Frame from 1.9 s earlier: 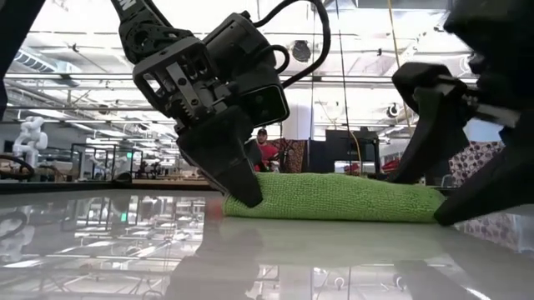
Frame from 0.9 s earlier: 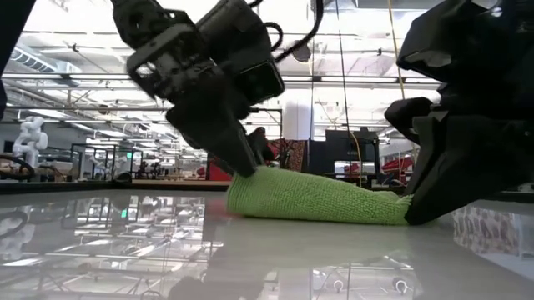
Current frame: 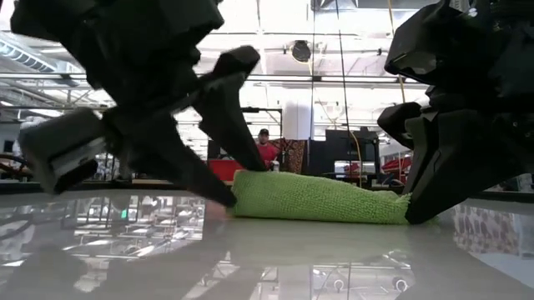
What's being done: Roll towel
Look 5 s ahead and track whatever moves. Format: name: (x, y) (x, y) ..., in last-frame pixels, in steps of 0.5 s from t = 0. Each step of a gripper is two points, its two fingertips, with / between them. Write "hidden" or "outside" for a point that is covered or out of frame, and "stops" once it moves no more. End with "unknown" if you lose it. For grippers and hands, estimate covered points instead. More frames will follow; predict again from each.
green towel: (320, 198) (327, 200) (336, 198) (346, 195) (349, 195) (345, 198) (345, 198) (344, 197) (342, 198) (339, 197) (336, 195)
robot's left gripper: (263, 167)/(235, 196) (276, 188)/(244, 226) (254, 224)/(252, 226) (268, 211)/(268, 210) (271, 205)/(271, 204) (263, 213)/(263, 212) (267, 211)/(267, 210) (266, 210)/(266, 209) (266, 208)/(266, 207) (269, 203)/(269, 202) (262, 181)/(255, 173)
robot's right gripper: (413, 222)/(412, 222) (414, 221)/(413, 221) (414, 221)/(413, 221) (429, 192)/(428, 192) (433, 192)/(432, 193) (458, 190)/(422, 179) (470, 197)/(428, 168) (433, 204)/(402, 175) (416, 212)/(391, 188) (404, 224)/(397, 219) (427, 214)/(427, 213)

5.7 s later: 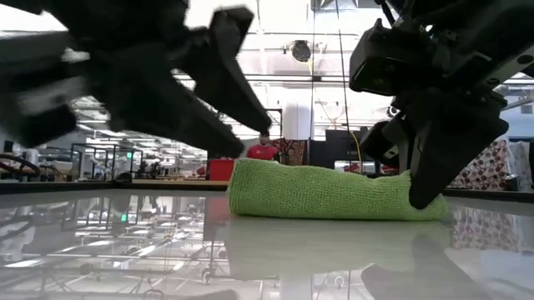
green towel: (332, 193) (336, 194) (340, 196) (349, 195) (352, 194) (344, 194) (336, 193) (346, 193) (356, 193) stops
robot's left gripper: (269, 130)/(244, 152) (269, 166)/(240, 199) (258, 199)/(239, 219) (254, 214)/(252, 215) (264, 206)/(263, 205) (270, 195)/(269, 194) (267, 192)/(266, 191) (260, 191)/(259, 190) (253, 187)/(252, 186) (268, 179)/(259, 158) (284, 151)/(268, 150)
robot's right gripper: (411, 201)/(411, 201) (403, 196)/(403, 196) (396, 190)/(396, 190) (403, 180)/(383, 186) (448, 152)/(405, 140) (445, 200)/(404, 168) (424, 211)/(396, 184) (418, 222)/(416, 220) (444, 190)/(444, 190) (468, 206)/(467, 207) (452, 216)/(452, 216)

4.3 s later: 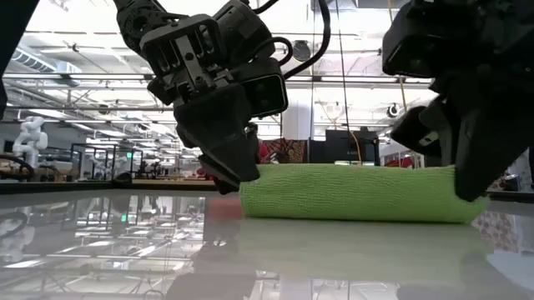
green towel: (361, 193) (360, 194) (358, 195) (356, 196) (356, 196) (356, 196) (364, 196) (362, 194) (363, 190) (376, 190) (377, 189)
robot's left gripper: (254, 186)/(250, 176) (278, 166)/(263, 151) (275, 138)/(252, 154) (282, 181)/(258, 206) (288, 165)/(257, 202) (284, 190)/(256, 224) (269, 221)/(266, 224) (270, 206)/(268, 206) (274, 192)/(273, 191) (286, 226)/(285, 225) (276, 222)/(275, 221)
robot's right gripper: (460, 193)/(459, 194) (464, 217)/(463, 217) (448, 215)/(447, 216) (439, 204)/(439, 205) (439, 204)/(439, 204) (438, 203)/(438, 203) (438, 197)/(438, 197) (494, 194)/(450, 214) (491, 157)/(440, 149) (458, 220)/(418, 185) (451, 216)/(430, 195)

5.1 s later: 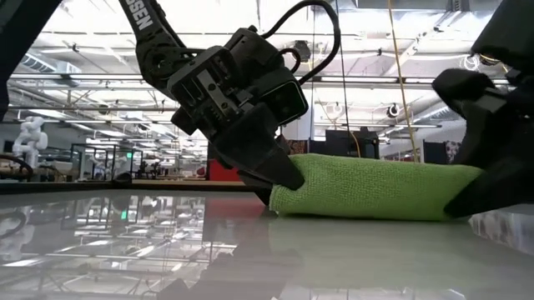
green towel: (377, 188) (377, 190) (376, 192) (372, 191) (370, 192) (373, 194) (378, 195) (382, 192) (382, 190) (372, 191) (363, 191)
robot's left gripper: (276, 222)/(275, 221) (284, 207)/(271, 196) (288, 165)/(267, 178) (283, 151)/(258, 183) (295, 169)/(277, 200) (295, 186)/(266, 227) (277, 215)/(276, 217) (285, 216)/(283, 217) (284, 202)/(282, 201) (288, 196)/(287, 195) (290, 183)/(289, 181)
robot's right gripper: (449, 215)/(438, 204) (464, 213)/(463, 213) (460, 212)/(459, 212) (447, 207)/(446, 207) (448, 205)/(447, 206) (447, 204)/(446, 205) (446, 203)/(445, 204) (467, 186)/(437, 188) (517, 139)/(460, 129) (492, 198)/(431, 162) (453, 215)/(432, 198)

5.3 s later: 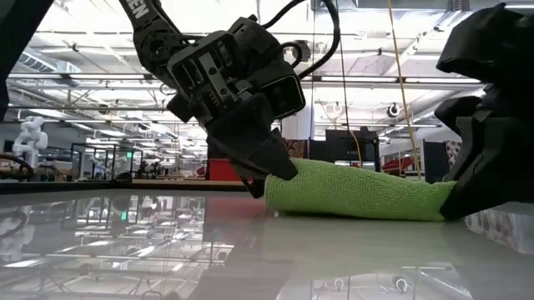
green towel: (357, 192) (377, 195) (396, 198) (395, 196) (393, 184) (386, 187) (385, 187) (392, 190) (407, 195) (421, 200) (411, 195)
robot's left gripper: (288, 176)/(287, 174) (297, 181)/(297, 178) (302, 203)/(301, 201) (308, 207)/(302, 197) (296, 165)/(282, 169) (294, 123)/(279, 141) (321, 140)/(298, 181) (311, 181)/(287, 211) (319, 204)/(308, 224) (300, 234)/(299, 236) (285, 219)/(283, 218)
robot's right gripper: (452, 214)/(450, 213) (506, 215)/(504, 215) (493, 222)/(493, 222) (480, 214)/(480, 214) (488, 211)/(487, 212) (475, 209)/(475, 210) (473, 208)/(473, 210) (471, 207)/(471, 208) (470, 201)/(469, 202) (510, 191)/(498, 204) outside/(504, 141)

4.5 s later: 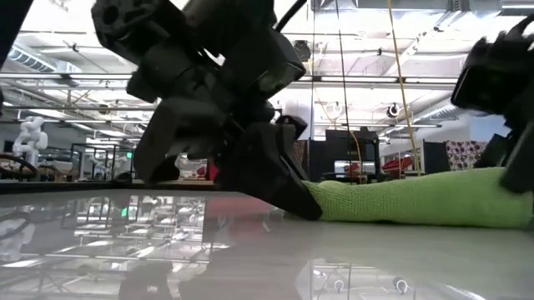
green towel: (421, 200) (411, 195) (400, 190) (388, 189) (374, 192) (373, 196) (378, 190) (384, 183) (389, 186) stops
robot's left gripper: (300, 234)/(299, 236) (285, 219)/(283, 218) (288, 203)/(286, 201) (288, 187)/(286, 184) (286, 187)/(285, 184) (296, 200)/(293, 191) (326, 141)/(308, 120) (318, 107)/(292, 118) (322, 126)/(296, 150) (343, 141)/(317, 183) (336, 156)/(307, 197)
robot's right gripper: (510, 191)/(498, 204) outside/(504, 141) outside/(497, 112) (507, 198)/(445, 150) (486, 214)/(447, 179) (474, 220)/(473, 219) (492, 184)/(491, 184) (466, 190)/(466, 190) (468, 184)/(468, 184) (473, 187)/(473, 187) (473, 187)/(473, 187)

